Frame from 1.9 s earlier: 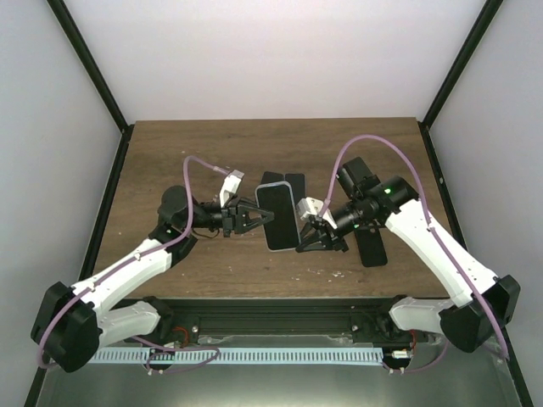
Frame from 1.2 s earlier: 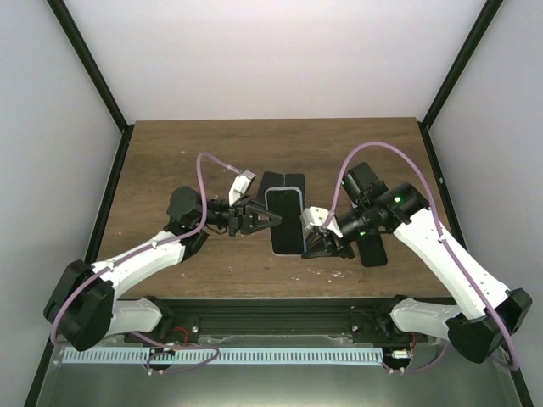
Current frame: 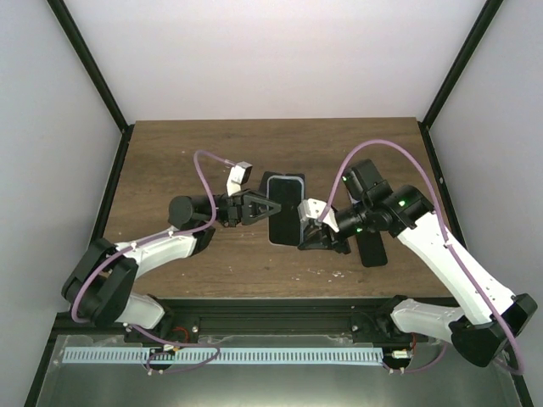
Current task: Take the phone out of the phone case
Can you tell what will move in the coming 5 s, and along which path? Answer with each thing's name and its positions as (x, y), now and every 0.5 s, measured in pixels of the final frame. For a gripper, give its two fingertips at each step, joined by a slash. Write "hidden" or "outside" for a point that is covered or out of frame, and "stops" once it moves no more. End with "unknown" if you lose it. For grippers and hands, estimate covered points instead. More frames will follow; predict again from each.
blue phone with black screen: (286, 210) (280, 201) (279, 194) (279, 188) (281, 188) (287, 206) (291, 228) (296, 227) stops
clear phone case with white ring: (286, 210) (280, 201) (279, 194) (279, 188) (281, 188) (287, 206) (291, 228) (297, 227) stops
robot's left gripper: (282, 208)/(281, 208) (277, 199)/(276, 199) (277, 192)/(276, 192) (276, 187)/(275, 187) (280, 189)/(280, 191) (286, 205)/(286, 205) (269, 216)/(280, 213) (282, 233)/(297, 238) (299, 242)/(311, 249) (299, 240)/(309, 247) (296, 234)/(305, 243)
robot's right gripper: (299, 245)/(298, 239) (293, 236)/(292, 231) (292, 225)/(291, 218) (287, 204)/(286, 195) (289, 191)/(286, 183) (293, 215)/(293, 214) (293, 234)/(293, 234) (302, 232)/(304, 232) stops

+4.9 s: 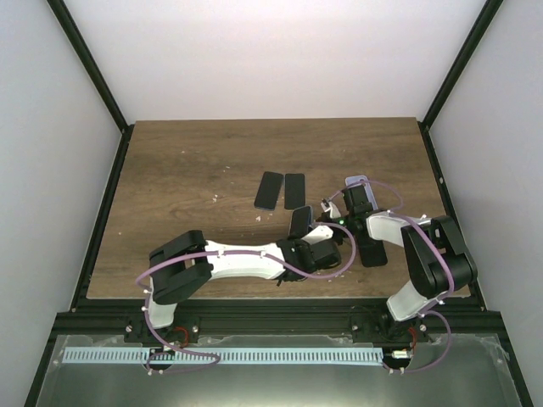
blue phone with black screen: (299, 229) (296, 228) (289, 222) (264, 198) (257, 221) (258, 233) stops
clear phone case with white ring: (300, 229) (300, 229) (299, 226) (305, 217) (331, 177) (343, 185) (340, 187) (338, 189) stops
robot's left gripper: (296, 235)/(306, 243) (296, 235)/(297, 236) (290, 232)/(292, 233) (257, 213)/(259, 213) (251, 230)/(252, 231) (257, 237)/(259, 239) (260, 236)/(261, 237) (258, 237)/(262, 245) (261, 235)/(275, 250) (264, 233)/(281, 244) (269, 241)/(286, 252)
robot's right gripper: (304, 234)/(305, 235) (302, 233)/(303, 234) (300, 231)/(301, 232) (309, 225)/(310, 225) (339, 185)/(340, 184) (346, 194)/(347, 193) (344, 195)/(345, 194) (342, 198)/(344, 198) (342, 199)/(343, 199) (345, 187)/(346, 187) (339, 204)/(340, 204)

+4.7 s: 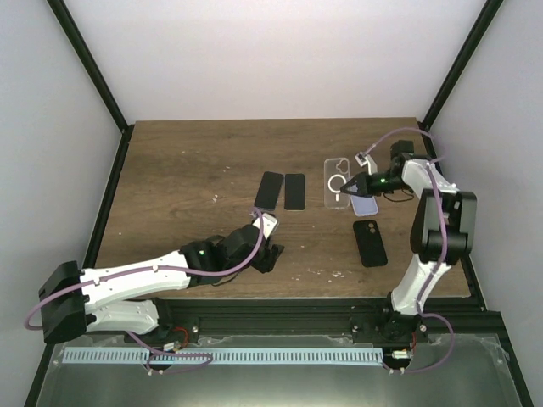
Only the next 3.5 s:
clear phone case with white ring: (337, 183) (333, 192) (331, 195) stops
robot's left gripper: (266, 238)/(283, 248) (269, 242)/(285, 252) (269, 242)/(286, 252) (268, 241)/(284, 250) (228, 212)/(247, 217) (177, 193)/(211, 198) (169, 199)/(202, 202) (172, 199)/(204, 202)
robot's right gripper: (342, 190)/(343, 191) (339, 199)/(340, 199) (333, 202)/(334, 203) (336, 199)/(342, 201) (341, 198)/(349, 198) (350, 180)/(378, 171) (355, 179)/(385, 175) (354, 180)/(383, 175)

